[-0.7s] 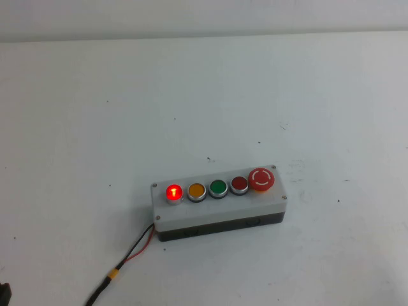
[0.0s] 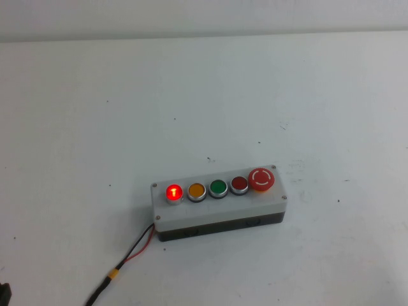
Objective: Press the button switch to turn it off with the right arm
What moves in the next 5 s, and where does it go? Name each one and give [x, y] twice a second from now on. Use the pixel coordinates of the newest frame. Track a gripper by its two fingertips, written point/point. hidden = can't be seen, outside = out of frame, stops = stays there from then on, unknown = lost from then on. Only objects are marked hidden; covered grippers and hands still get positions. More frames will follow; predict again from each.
right gripper: outside outside outside outside outside [188, 194]/[193, 193] [182, 192]/[187, 191] [176, 191]/[180, 190] [171, 190]/[175, 189] [169, 193]/[173, 193] [166, 195]/[171, 193]

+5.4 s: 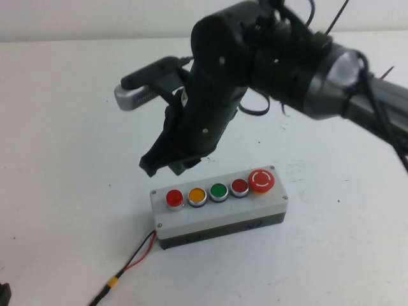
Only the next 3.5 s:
right gripper: [177, 175]/[181, 173] [252, 119]/[258, 119] [321, 214]/[317, 207] [404, 213]/[400, 195] outside outside outside outside

